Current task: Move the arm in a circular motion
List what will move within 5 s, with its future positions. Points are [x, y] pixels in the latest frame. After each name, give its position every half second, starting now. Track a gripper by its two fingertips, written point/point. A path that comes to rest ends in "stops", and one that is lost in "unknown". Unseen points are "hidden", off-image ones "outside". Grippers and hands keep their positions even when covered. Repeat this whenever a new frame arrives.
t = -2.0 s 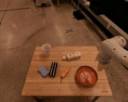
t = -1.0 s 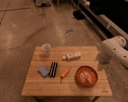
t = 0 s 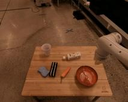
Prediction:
robot's right gripper: [95, 67]/[93, 59] [95, 67]/[93, 59] [96, 66]/[94, 58] [97, 65]/[95, 57] [97, 63]/[94, 55] [96, 61]/[94, 54] [94, 59]/[92, 52] [92, 57]/[89, 50] [89, 55]/[86, 49] [86, 54]/[84, 48] [80, 54]/[78, 47]

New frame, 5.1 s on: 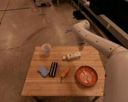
robot's right gripper: [79, 53]/[77, 47] [76, 55]/[73, 49] [75, 59]/[72, 52] [72, 62]/[70, 55] [73, 64]/[70, 57] [72, 66]/[70, 59] [74, 69]/[72, 61] [78, 69]/[75, 61] [79, 68]/[76, 60] [82, 67]/[79, 59] [85, 66]/[82, 58]

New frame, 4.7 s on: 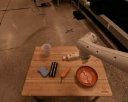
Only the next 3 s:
robot's right gripper: [83, 66]/[80, 58] [85, 65]/[82, 57] [88, 63]/[84, 56] [90, 62]/[86, 55] [91, 61]/[87, 54] [91, 58]/[87, 52] [90, 56]/[86, 50]

